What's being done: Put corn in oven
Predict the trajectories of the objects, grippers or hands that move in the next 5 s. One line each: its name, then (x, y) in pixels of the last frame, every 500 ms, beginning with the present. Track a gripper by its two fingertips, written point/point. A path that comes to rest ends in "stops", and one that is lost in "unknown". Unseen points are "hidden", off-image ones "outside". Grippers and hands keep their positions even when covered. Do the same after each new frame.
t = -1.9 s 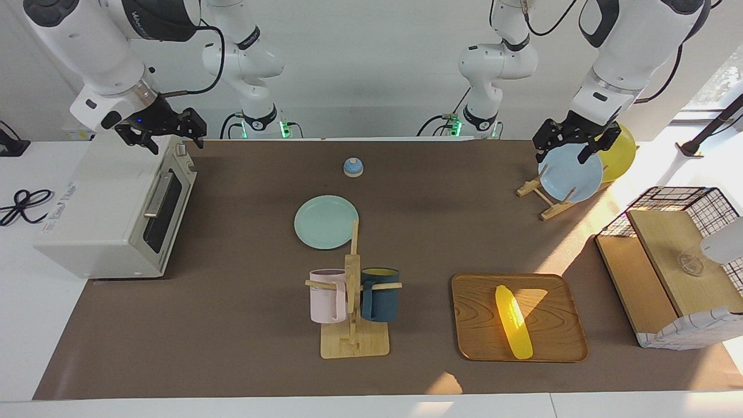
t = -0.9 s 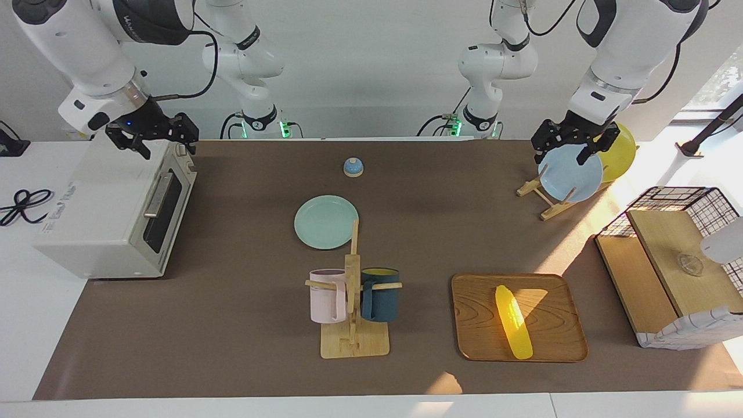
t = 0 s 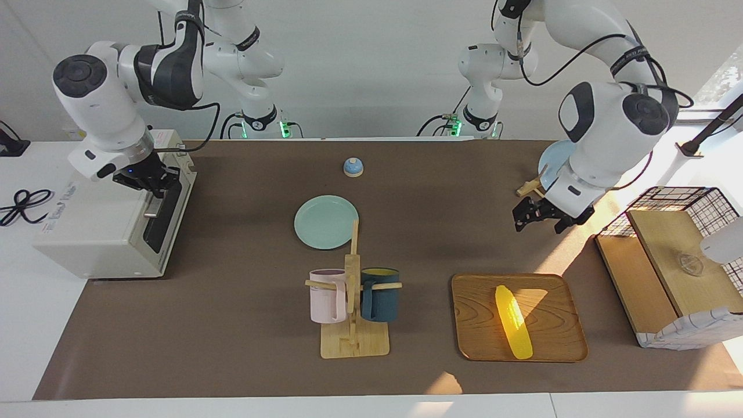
yellow corn cob: (513, 322) (513, 322) (513, 322) (513, 322) (513, 322) (512, 321) (517, 255) (483, 222) (390, 202) (344, 214) (335, 218)
oven door with glass window: (166, 210) (166, 210) (167, 210) (177, 214) (194, 222) (200, 226) stops
robot's left gripper: (521, 228)/(558, 229) (502, 297)/(537, 299) (501, 322)/(536, 323) (500, 324)/(533, 327) (505, 327)/(525, 329) (505, 318)/(525, 319) (507, 260)/(527, 262) (443, 214)/(462, 216) (371, 201)/(388, 203) (329, 215)/(345, 216) (323, 221)/(341, 222)
robot's right gripper: (160, 194)/(160, 194) (154, 202)/(154, 202) (158, 203)/(158, 203) (194, 212)/(195, 212) (222, 226)/(223, 226) (235, 230)/(235, 230) (230, 227)/(241, 228) (212, 199)/(238, 201) (202, 182)/(228, 183) (228, 189)/(252, 190) (225, 188)/(254, 190)

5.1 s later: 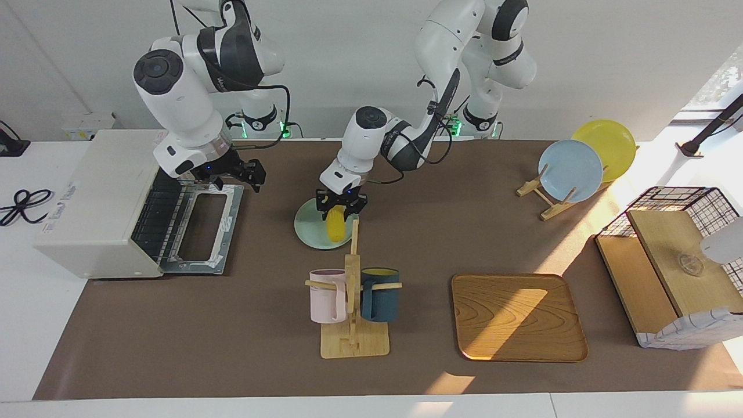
yellow corn cob: (334, 218) (333, 220) (332, 221) (332, 221) (332, 221) (332, 221) (332, 221) (330, 218) (282, 222) (230, 220) (171, 222)
pale green plate: (326, 222) (326, 222) (326, 222) (326, 222) (326, 222) (326, 222) (326, 222) (327, 220) (291, 224) (241, 222) (185, 224)
robot's left gripper: (323, 221)/(341, 222) (356, 218)/(388, 219) (455, 212)/(489, 215) (526, 196)/(563, 199) (546, 168)/(585, 170) (553, 162)/(593, 164) (546, 161)/(585, 162) stops
robot's right gripper: (223, 188)/(255, 189) (236, 189)/(273, 190) (298, 193)/(334, 194) (343, 199)/(376, 200) (353, 208)/(373, 208) (356, 212)/(372, 212) (352, 220)/(367, 220) (356, 220)/(358, 220) (323, 221)/(324, 221) (274, 218)/(275, 218) (216, 216)/(217, 216)

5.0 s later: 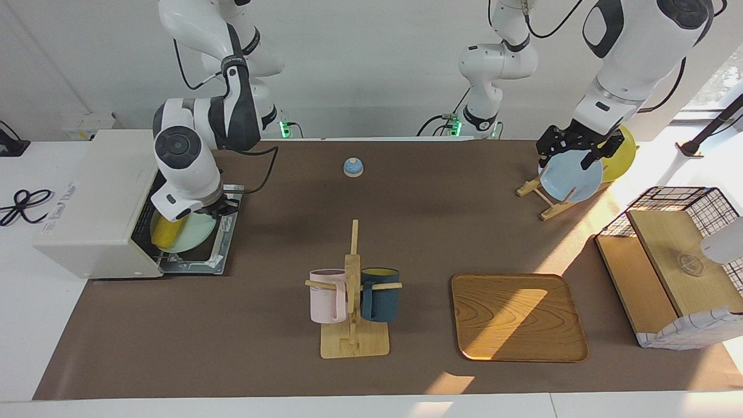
yellow corn cob: (169, 222) (161, 218) (153, 216) (157, 210) (161, 210) (169, 209) (172, 208) (172, 208) (172, 208) (172, 208) (164, 208)
pale green plate: (183, 224) (174, 222) (165, 218) (165, 212) (167, 212) (164, 211) (164, 211) (164, 211) (164, 211) (164, 211) (157, 211)
robot's right gripper: (216, 216)/(216, 216) (206, 214)/(207, 214) (189, 211)/(190, 211) (185, 208)/(193, 208) (180, 213)/(202, 213) (220, 226)/(239, 227) (236, 234)/(255, 236) (236, 234)/(254, 235) (245, 234)/(246, 234) (238, 229)/(238, 229) (227, 218)/(228, 218)

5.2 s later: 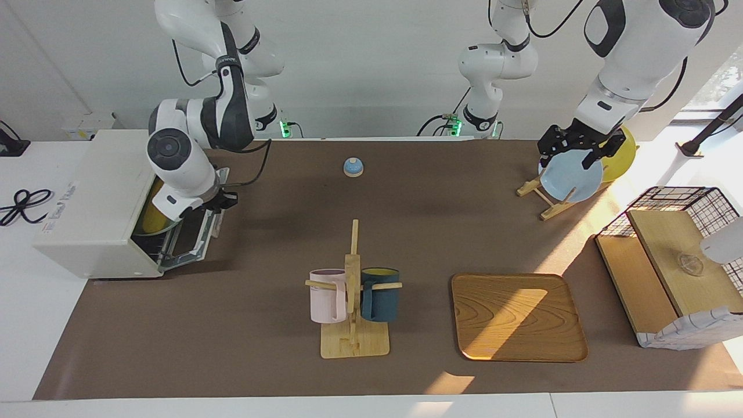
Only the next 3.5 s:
oven door with glass window: (193, 222) (178, 215) (171, 212) stops
robot's right gripper: (217, 211)/(218, 211) (172, 194)/(173, 194) (162, 186)/(162, 186) (171, 188)/(171, 188) (184, 198)/(184, 198) (164, 187)/(164, 186) (145, 157)/(171, 154) (151, 155)/(193, 151)

